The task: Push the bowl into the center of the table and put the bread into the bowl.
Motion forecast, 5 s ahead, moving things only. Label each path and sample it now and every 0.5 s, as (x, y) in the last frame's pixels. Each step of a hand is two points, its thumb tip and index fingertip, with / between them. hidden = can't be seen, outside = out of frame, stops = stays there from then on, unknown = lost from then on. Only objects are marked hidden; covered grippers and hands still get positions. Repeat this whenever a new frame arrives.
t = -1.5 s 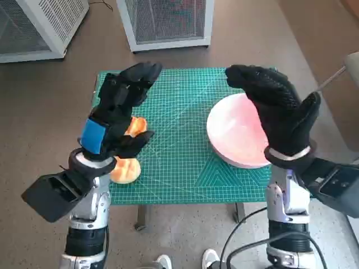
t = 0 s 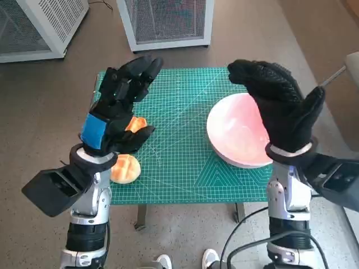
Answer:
pink bowl: (249, 131) (249, 131) (249, 131) (249, 131) (249, 131) (243, 132) (230, 134) (215, 136) (200, 138) stops
hand on the left: (154, 128)/(162, 59) (151, 130)/(160, 62) (148, 132)/(158, 64) (146, 134)/(156, 66) (145, 134)/(155, 67) (141, 136)/(150, 68) (135, 140)/(141, 72) (128, 144)/(131, 77) (121, 149)/(121, 81) stops
hand on the right: (321, 88)/(229, 66) (338, 80)/(279, 60) (356, 72)/(328, 54) (358, 87)/(330, 70) (350, 93)/(319, 83) (330, 99)/(301, 93) (310, 95)/(281, 91) (290, 89)/(262, 85) (270, 82)/(243, 80) (264, 77)/(236, 76) (276, 59)/(241, 53)

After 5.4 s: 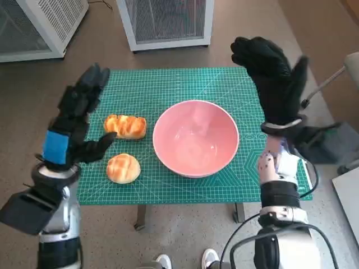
oblong ridged bread: (126, 127) (126, 127) (126, 127) (126, 127) (126, 127) (126, 127) hidden (126, 127) (124, 123) (135, 117) (155, 112)
hand on the left: (116, 134)/(108, 69) (114, 127)/(107, 63) (123, 135)/(130, 73) (125, 136)/(138, 84) (125, 139)/(139, 95) (122, 144)/(135, 105) (121, 143)/(136, 109) (121, 141)/(137, 113) (121, 137)/(136, 110) (130, 130)/(148, 104) (148, 123)/(169, 97)
hand on the right: (305, 57)/(239, 39) (334, 89)/(239, 64) (327, 95)/(233, 69) (327, 97)/(233, 70) (326, 99)/(233, 72) (325, 101)/(234, 74) (324, 104)/(235, 77) (322, 106)/(235, 79) (323, 107)/(235, 80) (322, 107)/(234, 81) (320, 106)/(233, 82)

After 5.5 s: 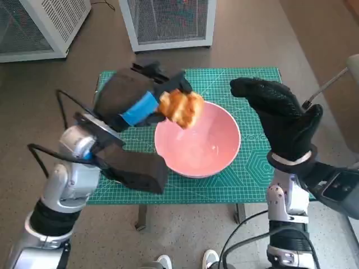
oblong ridged bread: (176, 107) (188, 126) (191, 142) (193, 150) (196, 150) stops
hand on the left: (165, 117)/(190, 91) (177, 136)/(204, 112) (174, 147)/(206, 115) (165, 154)/(197, 109) (129, 161)/(156, 104) (107, 179)/(130, 120) (105, 187)/(128, 132) (113, 190)/(137, 140) (119, 187)/(141, 147) (119, 185)/(141, 153) (116, 179)/(136, 154)
hand on the right: (319, 106)/(232, 83) (320, 106)/(233, 83) (319, 107)/(233, 84) (317, 109)/(232, 86) (317, 111)/(232, 87) (313, 109)/(229, 87) (309, 105)/(227, 88) (309, 104)/(227, 88) (312, 106)/(228, 88) stops

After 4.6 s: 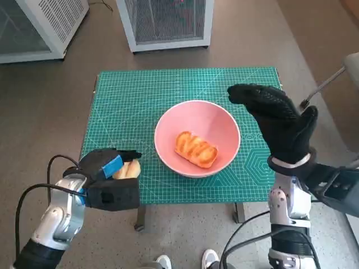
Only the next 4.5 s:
round bread bun: (124, 169) (119, 164) (114, 146) (141, 130) (185, 127) (197, 130) (201, 131) (209, 132) stops
hand on the left: (119, 184)/(141, 155) (115, 178)/(135, 154) (111, 160)/(129, 134) (133, 145)/(158, 119) (174, 139)/(202, 117) (186, 142)/(214, 120) (188, 144)/(217, 114) (188, 141)/(212, 99) (174, 131)/(187, 75) (161, 121)/(163, 52)
hand on the right: (314, 107)/(229, 89) (314, 107)/(229, 89) (312, 106)/(229, 89) (309, 106)/(228, 91) (309, 109)/(228, 92) (313, 110)/(230, 92) (315, 111)/(232, 92) (316, 110)/(232, 90) (325, 105)/(237, 80) (333, 101)/(242, 71)

